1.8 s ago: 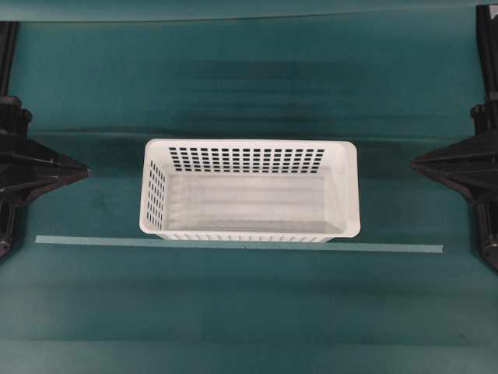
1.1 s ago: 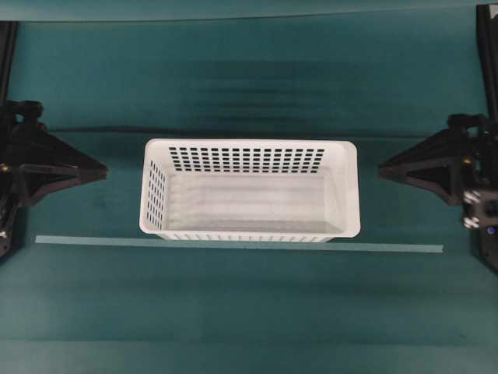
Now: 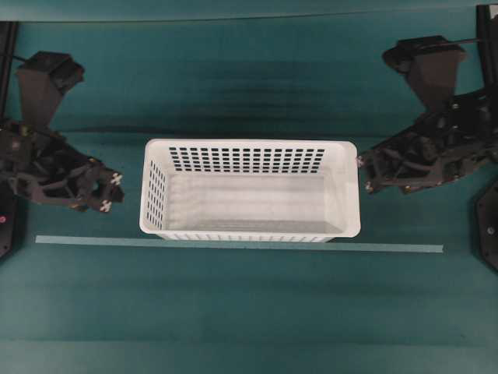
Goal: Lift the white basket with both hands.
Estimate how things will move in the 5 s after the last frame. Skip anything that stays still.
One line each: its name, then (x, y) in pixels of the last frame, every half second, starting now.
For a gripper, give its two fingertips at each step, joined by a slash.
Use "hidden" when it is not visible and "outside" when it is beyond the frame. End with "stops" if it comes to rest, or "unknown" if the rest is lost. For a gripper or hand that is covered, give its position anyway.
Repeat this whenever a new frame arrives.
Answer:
white perforated plastic basket: (250, 190) (250, 190) (250, 190) (250, 190) (250, 190) (248, 191) (247, 191) (250, 188) (254, 174) (265, 163) (269, 141)
robot's left gripper: (126, 192)/(126, 192) (132, 189)/(133, 189) (112, 181)/(156, 194) (124, 176)/(170, 186) (140, 190)/(186, 197) (148, 190)/(188, 196) (163, 192)/(171, 193) (164, 192)/(171, 193) (160, 168)/(167, 169) (163, 162)/(171, 163) (155, 139)/(164, 139)
robot's right gripper: (385, 180)/(388, 179) (366, 181)/(380, 176) (336, 187)/(386, 175) (323, 192)/(373, 181) (314, 199)/(362, 194) (321, 196)/(359, 191) (329, 193)/(343, 193) (333, 194)/(346, 193) (350, 182)/(365, 182) (363, 166)/(381, 166) (373, 145)/(391, 144)

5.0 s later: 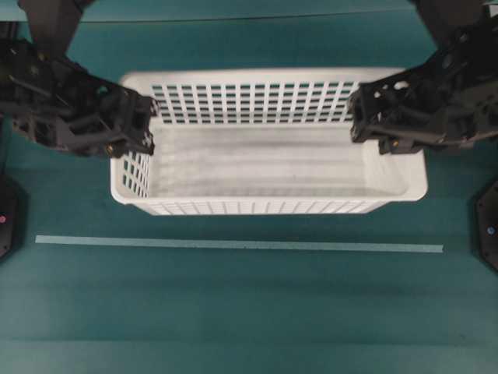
white perforated plastic basket: (268, 142) (275, 131) (271, 129) (265, 132) (258, 150) (252, 168) (247, 179) (246, 184) (247, 188) (248, 191) (248, 192)
robot's left gripper: (155, 140)/(163, 141) (152, 130)/(161, 130) (144, 130)/(153, 130) (138, 132)/(148, 132) (140, 151)/(149, 153) (148, 163)/(156, 164) (148, 177)/(155, 178) (155, 183)/(161, 184) (157, 187)/(163, 188) (160, 188)/(165, 189) (161, 188)/(166, 189)
robot's right gripper: (372, 145)/(391, 145) (382, 136)/(402, 135) (382, 135)/(402, 134) (377, 139)/(396, 138) (365, 153)/(383, 151) (349, 179)/(365, 177) (336, 191)/(350, 189) (336, 197)/(350, 195) (336, 201)/(349, 200) (335, 205)/(349, 203) (332, 205)/(345, 203)

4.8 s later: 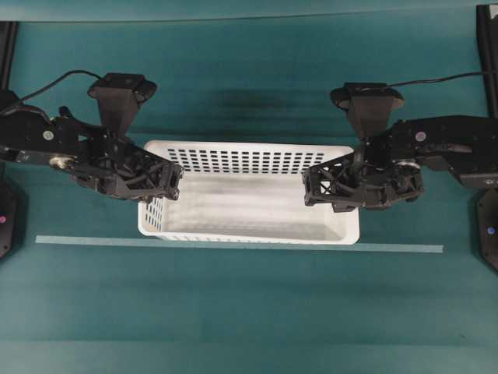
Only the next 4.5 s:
robot's left gripper: (161, 188)/(166, 189) (162, 188)/(168, 189) (143, 186)/(184, 194) (146, 184)/(188, 192) (138, 172)/(177, 178) (120, 142)/(144, 157) (113, 125)/(118, 163) (109, 131)/(105, 188) (89, 121)/(79, 183) (86, 126)/(73, 189)
robot's right gripper: (334, 205)/(348, 203) (332, 205)/(345, 203) (312, 209)/(359, 203) (315, 206)/(364, 199) (321, 169)/(368, 165) (295, 160)/(329, 146) (320, 170)/(333, 131) (366, 183)/(365, 117) (412, 189)/(405, 117) (417, 190)/(409, 117)

